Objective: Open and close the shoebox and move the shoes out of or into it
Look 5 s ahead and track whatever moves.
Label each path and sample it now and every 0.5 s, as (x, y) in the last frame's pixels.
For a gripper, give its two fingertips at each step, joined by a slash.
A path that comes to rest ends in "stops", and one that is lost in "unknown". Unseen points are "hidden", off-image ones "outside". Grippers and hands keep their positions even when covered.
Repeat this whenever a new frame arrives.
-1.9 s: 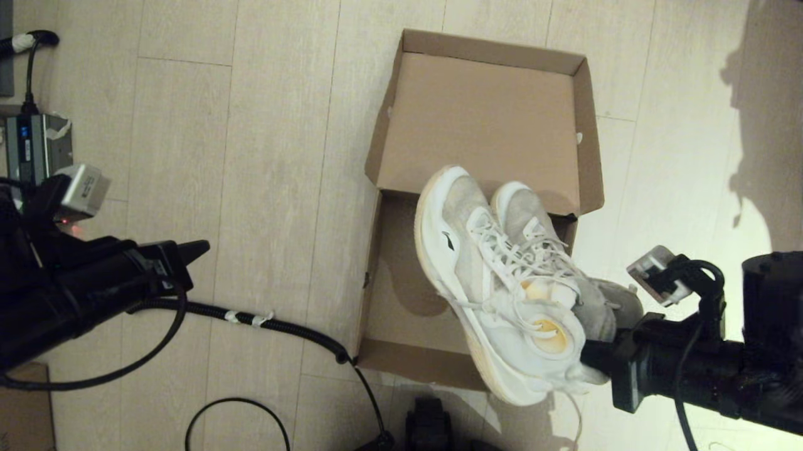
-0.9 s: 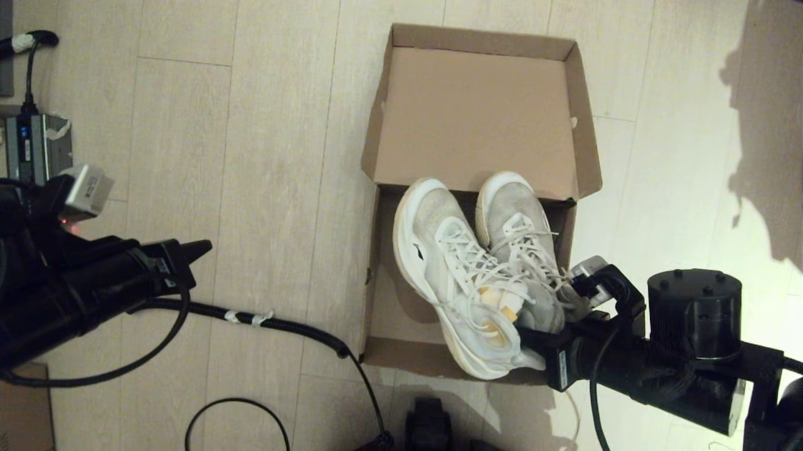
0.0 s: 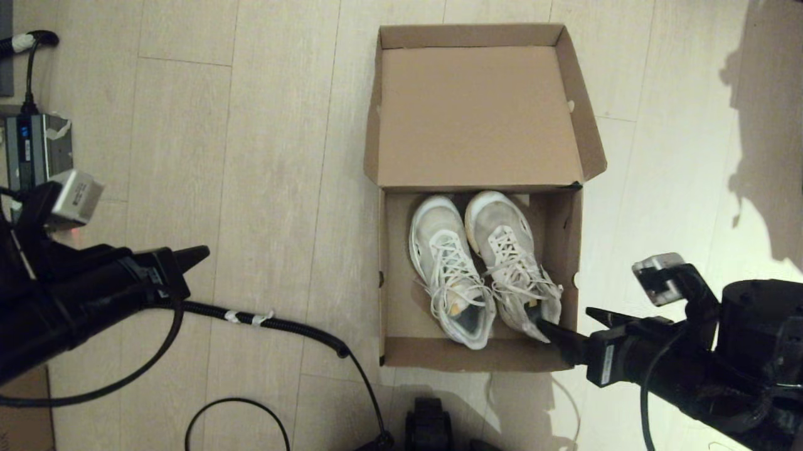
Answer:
brown cardboard shoebox: (482, 195) (482, 195) (482, 195) (482, 195) (482, 195) (477, 197) (465, 200) stops
white sneaker: (452, 271) (449, 271) (449, 271) (449, 271) (449, 271) (443, 271) (430, 273) stops
white sneaker: (512, 266) (508, 266) (508, 266) (508, 266) (508, 266) (502, 268) (488, 273) (488, 273) (488, 273) (488, 276) (487, 280)
robot's left gripper: (195, 255)/(197, 255) (214, 278)/(216, 278) (294, 249)/(295, 249) (340, 242)/(341, 242) (344, 242)/(346, 242) (333, 239)/(335, 239) (323, 222)/(324, 222) (321, 174)/(322, 174) (327, 162)/(328, 161) (346, 151)/(346, 150) (369, 160)/(370, 159)
robot's right gripper: (538, 328)/(587, 315) (673, 325)/(710, 331) (711, 257)/(713, 258) (640, 239)/(642, 239) (592, 241)/(593, 241) (561, 277)/(563, 276) (566, 288)/(567, 288) (594, 240)/(596, 240) (592, 191)/(592, 192) (566, 184)/(566, 185) (547, 187)/(546, 188)

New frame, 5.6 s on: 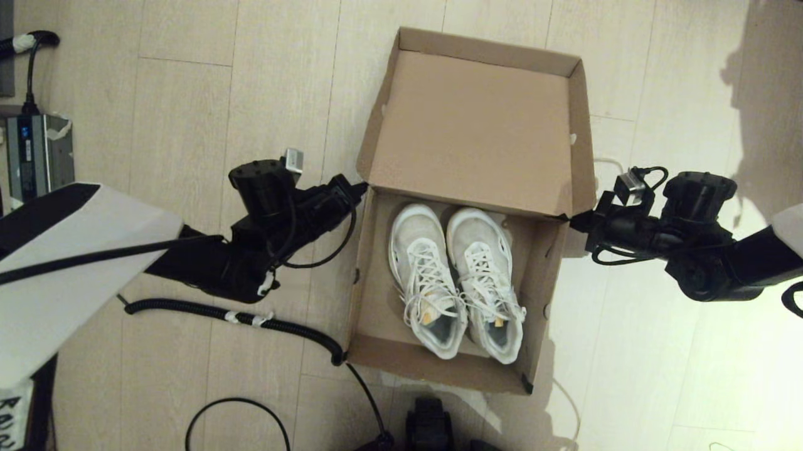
brown cardboard shoebox: (468, 207) (470, 210) (473, 213) (480, 215) (484, 217) (483, 214) (485, 198) (492, 182) (502, 168) (515, 158) (525, 167)
robot's left gripper: (366, 191)/(367, 190) (358, 215)/(359, 214) (364, 231)/(365, 230) (370, 245)/(371, 245) (355, 203)/(356, 202) (363, 171)/(364, 171) (370, 161)/(371, 160) (373, 153)/(374, 153) (377, 131)/(378, 131) (385, 91)/(385, 90) (388, 28)/(388, 26)
robot's right gripper: (545, 211)/(545, 212) (560, 218)/(560, 219) (594, 209)/(594, 210) (606, 197)/(606, 199) (598, 183)/(597, 185) (578, 175)/(578, 177) (580, 157)/(580, 159) (581, 148)/(580, 149) (584, 133)/(583, 135) (606, 104)/(604, 106) (654, 85)/(652, 88)

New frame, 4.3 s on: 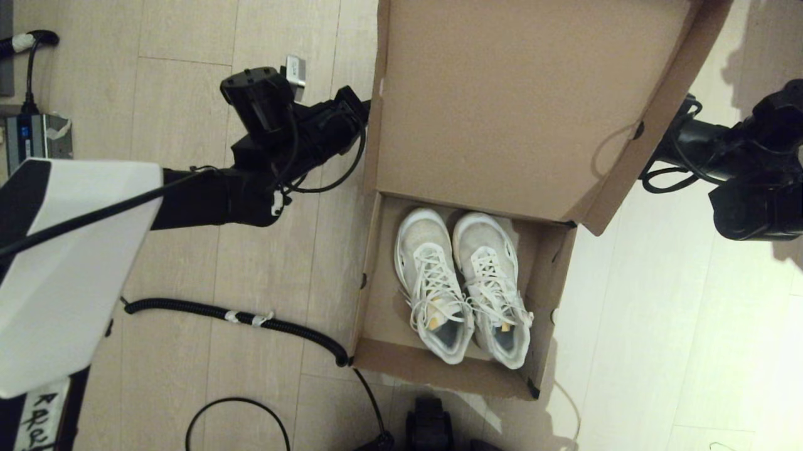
brown cardboard shoebox: (509, 159) (524, 160) (524, 200) (512, 276) (487, 288) (462, 301) stops
robot's left gripper: (381, 108)/(382, 107) (390, 51)/(391, 49) (391, 27)/(392, 24) (396, 74)/(397, 71) (390, 191)/(390, 189) (399, 302)/(400, 303) (358, 365)/(359, 366) (403, 329)/(404, 330) (401, 330)/(403, 331) (400, 335)/(402, 335) (374, 297)/(376, 298)
robot's right gripper: (595, 116)/(593, 119) (636, 84)/(634, 88) (689, 111)/(686, 115) (765, 210)/(761, 214) (797, 272)/(792, 276) (676, 260)/(675, 261) (611, 291)/(613, 291) (573, 318)/(575, 317) (539, 334)/(541, 334) (536, 348)/(538, 348) (599, 350)/(601, 349)

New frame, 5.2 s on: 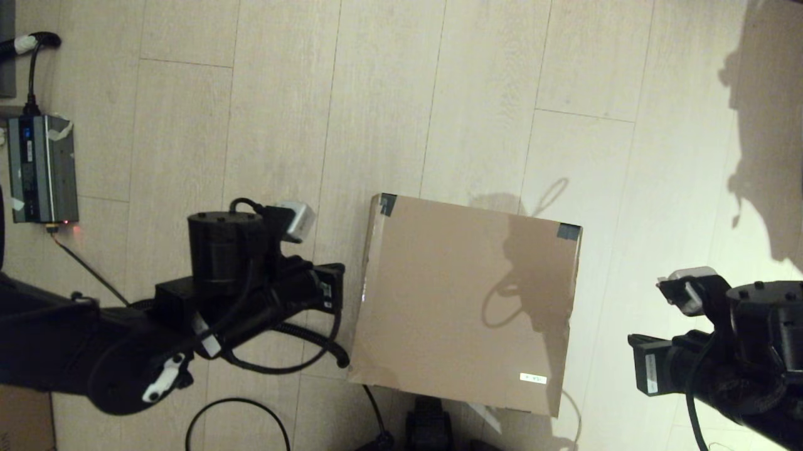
brown cardboard shoebox: (465, 304) (465, 304) (465, 304) (465, 277) (465, 249) (470, 233) (473, 223) stops
robot's left gripper: (333, 271)/(335, 271) (318, 250)/(319, 251) (361, 267)/(362, 268) (370, 248)/(372, 248) (371, 210)/(372, 210) (360, 183)/(362, 183) (318, 200)/(319, 200) (156, 233)/(159, 233) outside outside outside
robot's right gripper: (627, 341)/(629, 340) (591, 299)/(593, 299) (573, 306)/(575, 306) (558, 280)/(559, 280) (552, 235)/(554, 235) (583, 185)/(585, 185) (653, 194)/(655, 194) outside outside outside outside

